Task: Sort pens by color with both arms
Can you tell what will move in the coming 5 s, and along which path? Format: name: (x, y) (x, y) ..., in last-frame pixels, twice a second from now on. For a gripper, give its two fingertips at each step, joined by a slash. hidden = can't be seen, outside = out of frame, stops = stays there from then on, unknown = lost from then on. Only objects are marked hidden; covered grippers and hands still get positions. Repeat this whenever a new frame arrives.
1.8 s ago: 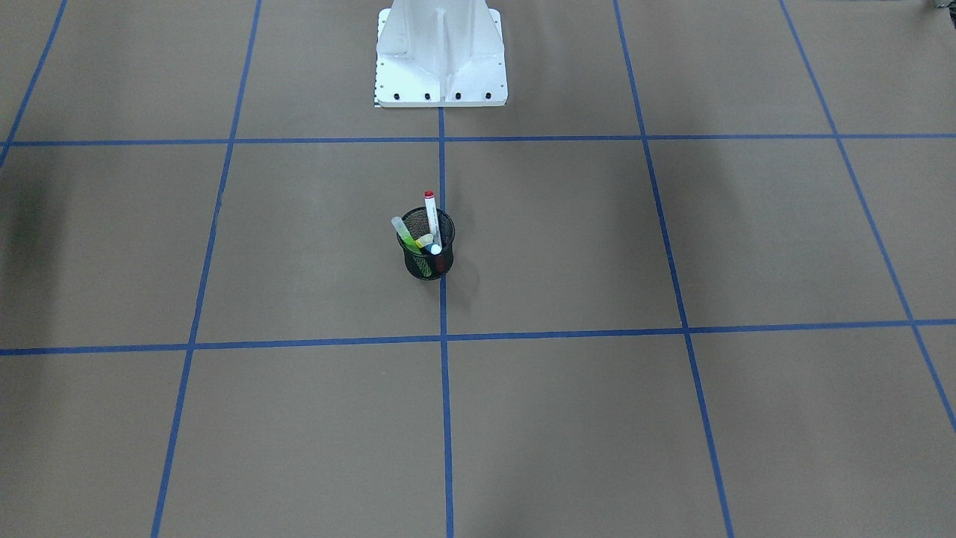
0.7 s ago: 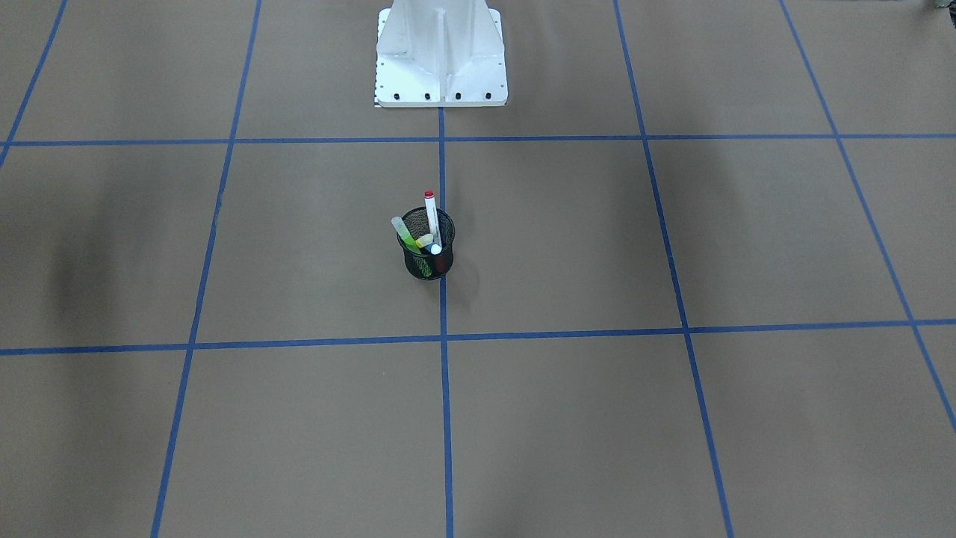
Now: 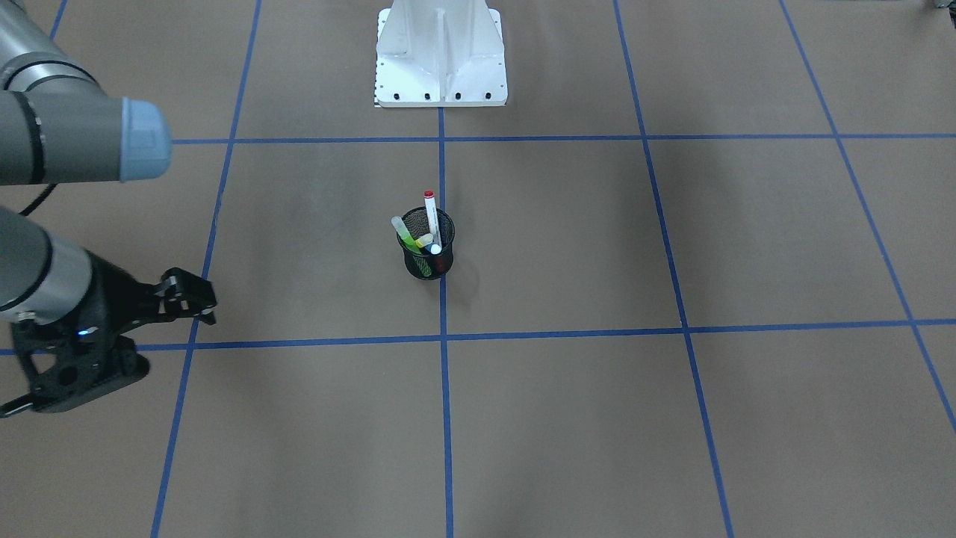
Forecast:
robot's right gripper: (201, 322)/(128, 353) (363, 286)/(296, 312) (446, 268)/(384, 293) (462, 257)/(405, 279) (462, 255)/(411, 276) (459, 247)/(416, 264) (457, 240)/(419, 255) (455, 247)/(418, 262) (450, 253)/(416, 266) (448, 251)/(419, 262) (450, 246)/(423, 256)

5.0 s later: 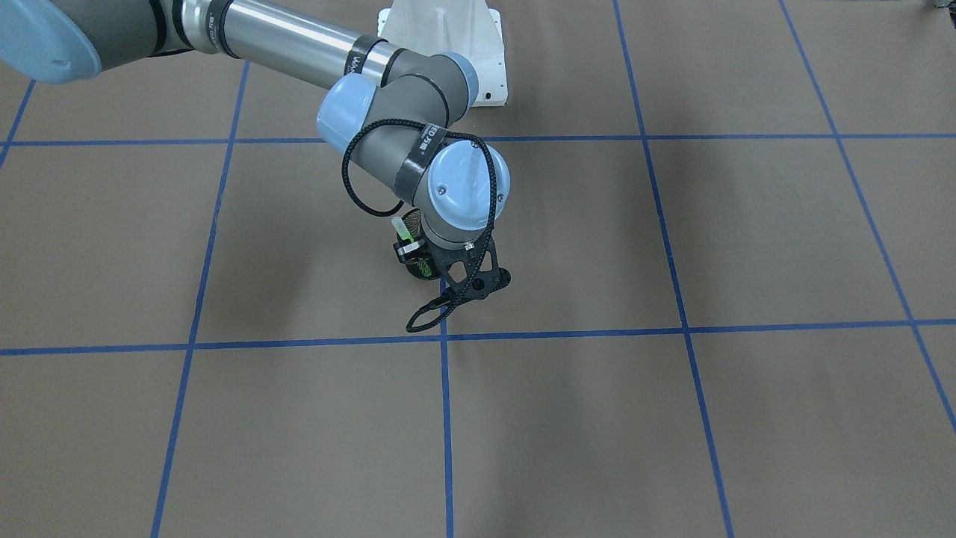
robot's left gripper: outside outside outside outside outside outside outside outside outside outside outside/(920, 204)
robot's right gripper: (450, 245)/(423, 256) (449, 245)/(428, 253) (449, 245)/(431, 252) (449, 245)/(433, 250) (447, 246)/(432, 251) (444, 247)/(433, 252) (443, 248)/(433, 252) (442, 249)/(432, 253) (444, 248)/(433, 252) (427, 242)/(414, 246) (329, 269)/(315, 272)

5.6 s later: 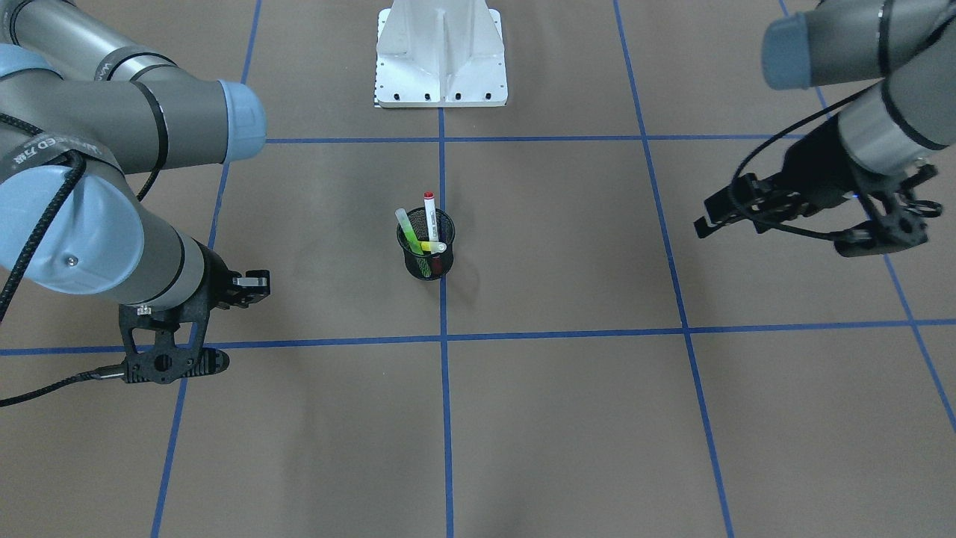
blue pen: hidden (261, 315) (320, 322) (346, 323) (364, 324) (375, 324) stops
robot's left gripper: (750, 228)/(696, 231) (586, 226)/(528, 241) (514, 227)/(454, 245) (503, 229)/(444, 247) (503, 229)/(444, 247) (499, 226)/(440, 242) (485, 219)/(429, 234) (463, 213)/(410, 226) (464, 216)/(413, 221) (463, 215)/(415, 217) (455, 208)/(414, 209)
robot's right gripper: (244, 301)/(230, 303) (260, 323)/(247, 324) (323, 334)/(310, 335) (364, 310)/(352, 311) (372, 304)/(357, 305) (376, 314)/(325, 320) (332, 345)/(264, 352) (316, 348)/(247, 356) stops

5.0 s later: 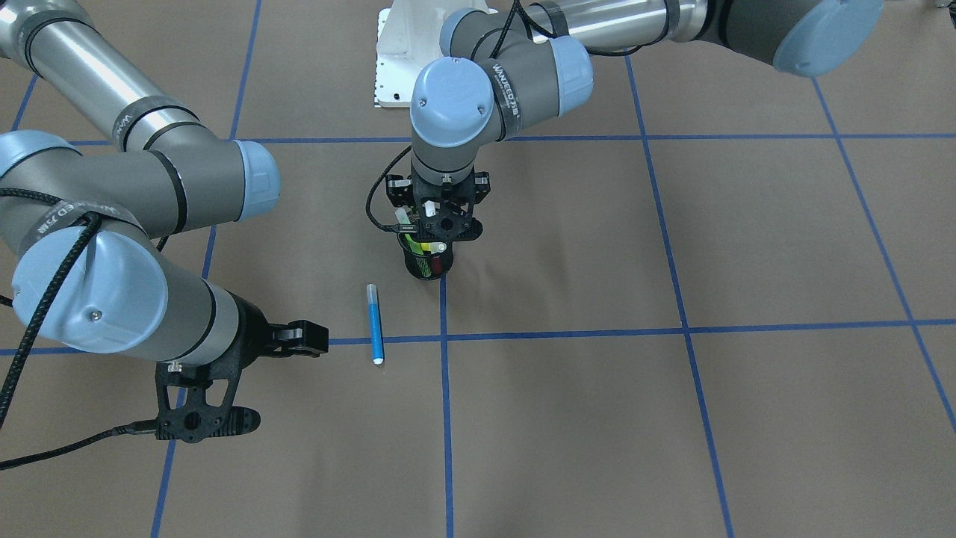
white marker with red cap: (433, 232) (433, 232) (433, 232) (432, 232) (429, 230) (432, 247) (435, 264) (430, 287) (415, 316) (404, 335) (402, 325)
robot's left gripper: (454, 207)/(414, 208) (449, 204)/(418, 205) (442, 202)/(420, 203) (437, 201)/(424, 201) (430, 193)/(420, 193) (437, 152)/(426, 151) (450, 173)/(437, 172) (427, 261)/(415, 260) (419, 300)/(407, 300) (410, 298)/(398, 296) (409, 287)/(387, 284)
robot's right gripper: (315, 349)/(247, 356) (315, 350)/(246, 356) (314, 351)/(246, 357) (314, 352)/(245, 358) (314, 351)/(246, 357) (320, 348)/(252, 355) (321, 344)/(257, 355) (305, 346)/(240, 357) (296, 351)/(228, 361) stops

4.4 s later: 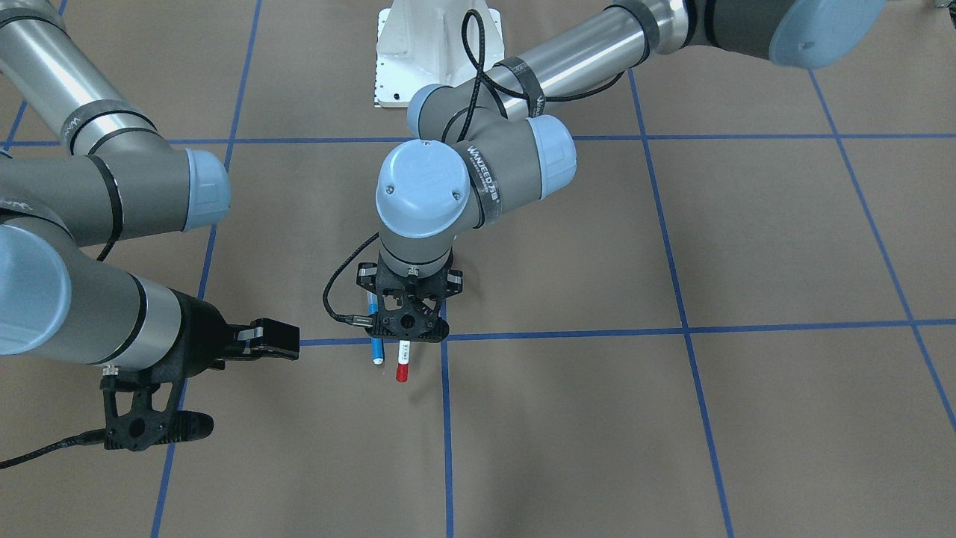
white marker with red cap: (405, 338) (402, 328) (400, 318) stops
robot's left gripper: (414, 301)/(402, 300) (406, 289)/(391, 287) (411, 286)/(380, 282) (452, 285)/(418, 280) (564, 280)/(530, 273) (628, 279)/(595, 270) (655, 268)/(622, 259) (659, 268)/(627, 259) stops
robot's right gripper: (295, 352)/(227, 362) (293, 353)/(226, 364) (300, 353)/(232, 363) (322, 349)/(253, 353) (380, 321)/(315, 310) (422, 258)/(362, 240) (441, 225)/(387, 211) (448, 212)/(398, 202) (448, 205)/(404, 204) stops

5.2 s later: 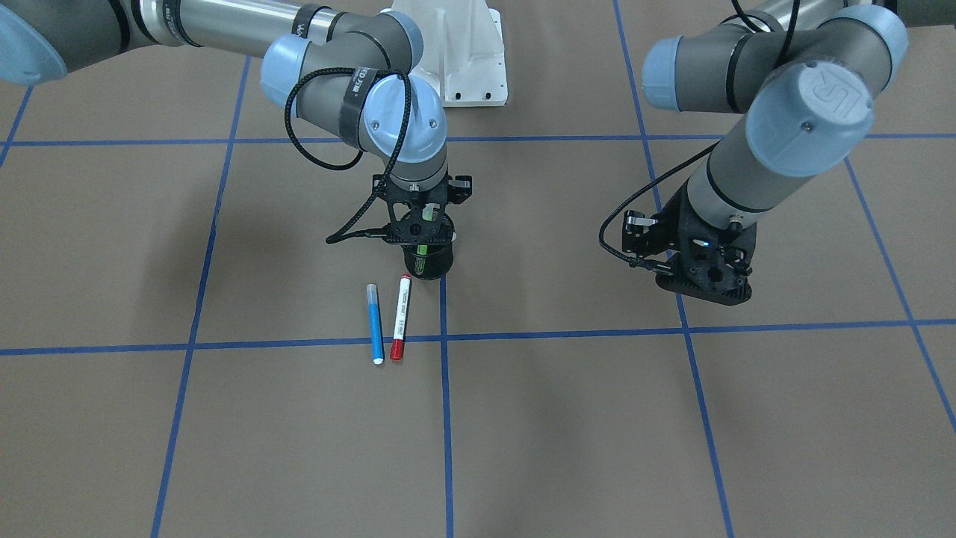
green pen: (424, 236) (425, 236) (425, 236) (423, 230) (415, 207) (414, 249) (415, 297) (417, 336) (426, 336) (436, 335) (441, 335)
robot's left gripper: (665, 270)/(633, 261) (666, 270)/(634, 261) (667, 270)/(634, 261) (666, 270)/(634, 262) (665, 272)/(633, 263) (661, 271)/(629, 263) (656, 267)/(624, 259) (655, 266)/(623, 258) (654, 266)/(622, 258) (651, 267)/(620, 259) (614, 276)/(581, 274)
robot's right gripper: (441, 204)/(410, 204) (434, 205)/(414, 205) (429, 205)/(418, 205) (428, 200)/(418, 200) (419, 170)/(408, 170) (406, 179)/(393, 179) (411, 263)/(398, 264) (422, 298)/(410, 298) (428, 304)/(416, 303) (443, 300)/(403, 300) (382, 321)/(316, 330)

